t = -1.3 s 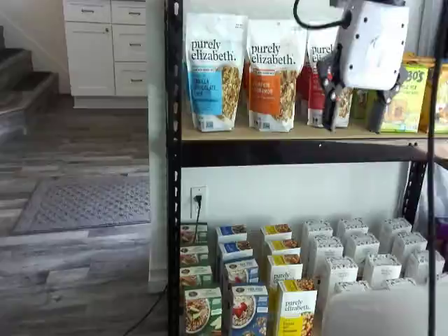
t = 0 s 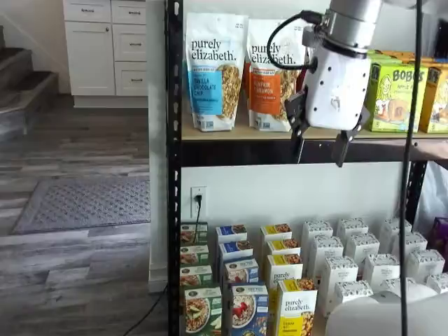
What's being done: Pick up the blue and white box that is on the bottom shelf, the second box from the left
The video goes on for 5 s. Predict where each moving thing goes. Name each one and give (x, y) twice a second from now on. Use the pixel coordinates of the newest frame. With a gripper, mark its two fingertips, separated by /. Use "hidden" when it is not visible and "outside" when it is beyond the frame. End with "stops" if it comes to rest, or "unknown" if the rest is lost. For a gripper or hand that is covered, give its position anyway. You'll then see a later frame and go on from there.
white robot gripper with black fingers: (297, 163)/(339, 167) (289, 181)/(332, 184) (283, 198)/(326, 200) (281, 211)/(323, 212) (275, 226)/(315, 226) (269, 240)/(308, 240) (263, 250)/(300, 250) (258, 259)/(294, 259) (255, 269)/(290, 268) (251, 279)/(285, 278) (247, 289)/(281, 288)

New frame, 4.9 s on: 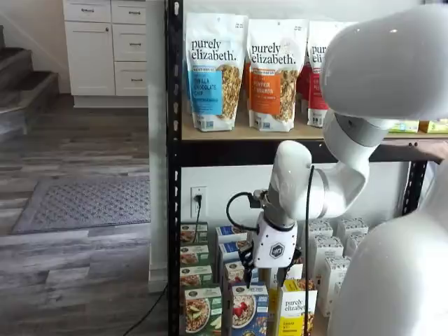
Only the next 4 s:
white robot gripper with black fingers: (248, 288)/(281, 286) (245, 295)/(278, 293) (244, 298)/(276, 296) (243, 301)/(274, 300) (242, 304)/(272, 303) (242, 308)/(271, 306) (242, 312)/(271, 309) (242, 314)/(271, 311) (242, 317)/(271, 313)

